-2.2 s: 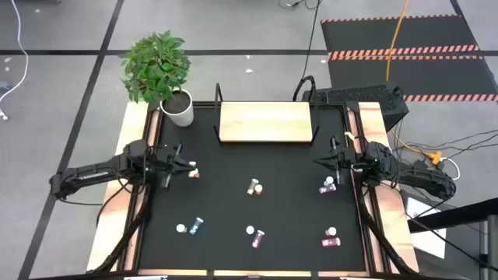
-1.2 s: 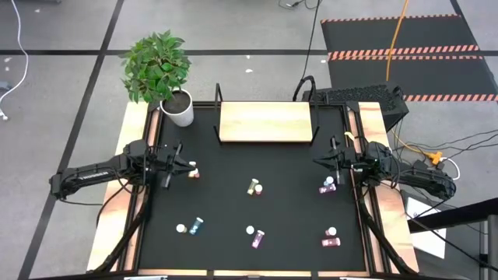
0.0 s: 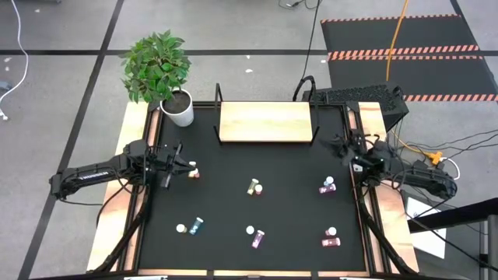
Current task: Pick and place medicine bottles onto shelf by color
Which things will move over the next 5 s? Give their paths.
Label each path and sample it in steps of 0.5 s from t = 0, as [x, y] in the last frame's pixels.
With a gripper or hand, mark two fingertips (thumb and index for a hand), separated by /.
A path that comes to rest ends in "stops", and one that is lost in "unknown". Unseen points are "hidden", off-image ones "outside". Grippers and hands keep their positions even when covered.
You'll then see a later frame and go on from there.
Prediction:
left gripper: [195, 168]/[195, 166] [189, 162]/[189, 160] [182, 150]/[181, 146] [200, 143]/[199, 138] [231, 141]/[232, 137] [224, 152]/[226, 144] [209, 163]/[215, 155] [194, 174]/[204, 165] [192, 175]/[201, 167] stops
right gripper: [321, 142]/[321, 141] [320, 133]/[321, 131] [308, 130]/[309, 127] [289, 136]/[290, 133] [289, 154]/[291, 149] [278, 161]/[278, 153] [270, 157]/[272, 149] [263, 154]/[266, 145] stops

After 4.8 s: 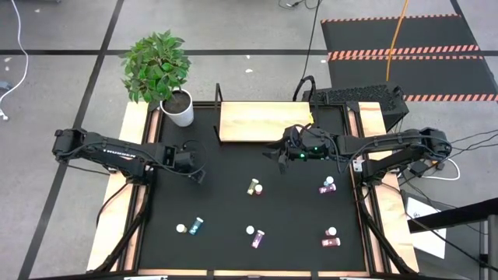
left gripper: [192, 174]/[201, 168] [193, 173]/[199, 169] [205, 156]/[212, 151] [229, 124]/[235, 120] [244, 91]/[251, 87] [239, 91]/[246, 88] [232, 100]/[239, 99] [231, 102]/[238, 101] stops
right gripper: [262, 154]/[265, 145] [262, 154]/[265, 145] [271, 152]/[274, 143] [283, 149]/[285, 140] [288, 149]/[289, 139] [287, 144]/[289, 134] [286, 141]/[289, 132] stops
operator's hand: outside outside outside outside outside [227, 264]/[220, 250] [223, 266]/[215, 253] [221, 265]/[213, 251] [220, 263]/[211, 249] [219, 261]/[210, 246] [222, 263]/[209, 242]

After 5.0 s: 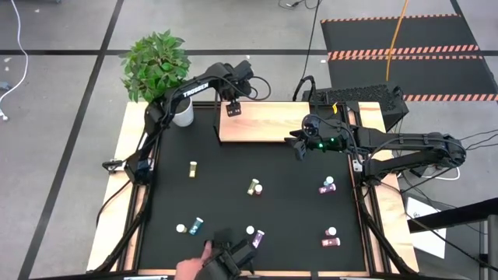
yellow bottle with white cap: [192, 170] [192, 170] [192, 170] [192, 170] [192, 170] [192, 170] [192, 170] [192, 170] [205, 175] [238, 164] [246, 146]
left gripper: [227, 101]/[240, 99] [230, 100]/[244, 96] [232, 112]/[243, 104] [207, 150]/[218, 144] [188, 163]/[200, 160] [186, 165]/[197, 164] [188, 165]/[197, 164] [189, 165]/[196, 165] [202, 170]/[209, 169] [233, 160]/[239, 156] [241, 142]/[244, 135]
right gripper: [285, 140]/[289, 132] [285, 142]/[289, 133] [287, 142]/[290, 134] [288, 155]/[291, 146] [282, 159]/[285, 154] [277, 160]/[278, 156] [275, 163]/[276, 158] [273, 165]/[274, 161] [269, 174]/[271, 169] [264, 175]/[266, 169] [261, 152]/[262, 146]
operator's hand: [222, 263]/[209, 242] [226, 278]/[213, 267] outside outside outside outside outside outside outside outside outside

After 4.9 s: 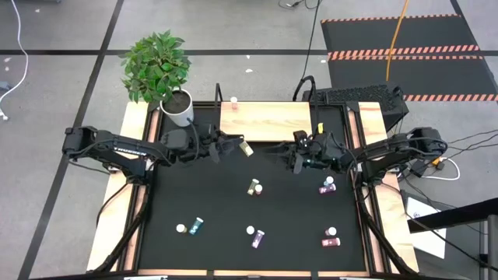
yellow bottle with white cap: [245, 147] [248, 142] [251, 139] [256, 138] [255, 142] [254, 146] stops
left gripper: [240, 143]/[244, 138] [246, 137]/[247, 127] [252, 134]/[252, 124] [258, 136]/[257, 126] [254, 144]/[255, 132] [251, 153]/[253, 139] [249, 157]/[252, 143] [248, 154]/[253, 144] [248, 154]/[253, 144] [248, 157]/[253, 144] [250, 152]/[254, 142]
right gripper: [263, 155]/[265, 149] [255, 145]/[253, 139] [257, 145]/[256, 138] [261, 146]/[260, 139] [257, 151]/[260, 141] [254, 155]/[259, 144] [252, 159]/[258, 146] stops

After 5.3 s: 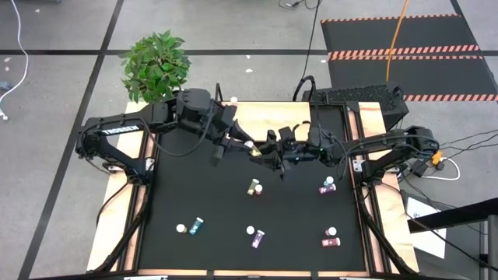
yellow bottle with white cap: [253, 149] [252, 135] [252, 110] [251, 100] [251, 103] stops
left gripper: [251, 149]/[254, 142] [255, 135]/[255, 127] [254, 111]/[255, 104] [248, 99]/[255, 94] [247, 103]/[254, 98] [247, 103]/[254, 98] [247, 102]/[255, 97] [246, 101]/[256, 95] [244, 103]/[255, 95] [241, 117]/[249, 108] [232, 133]/[239, 123]
right gripper: [249, 159]/[258, 147] [249, 159]/[254, 149] [256, 165]/[261, 154] [262, 161]/[271, 152] [274, 156]/[283, 147] [274, 152]/[282, 142] [274, 151]/[280, 140] [274, 149]/[279, 139] [274, 153]/[278, 140] [275, 160]/[278, 148] [274, 180]/[277, 170]

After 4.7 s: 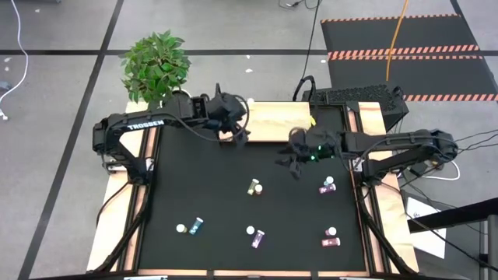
left gripper: [239, 124]/[247, 114] [227, 140]/[234, 129] [224, 173]/[232, 164] [225, 203]/[233, 191] [216, 198]/[224, 184] [212, 201]/[224, 187] [216, 207]/[228, 193] [218, 212]/[230, 197] [218, 214]/[230, 198] [219, 214]/[231, 197] [223, 212]/[234, 195]
right gripper: [275, 163]/[278, 152] [273, 192]/[276, 183] [275, 215]/[279, 205] [255, 234]/[263, 228] [254, 233]/[265, 234] [255, 233]/[265, 235] [259, 234]/[268, 237] stops

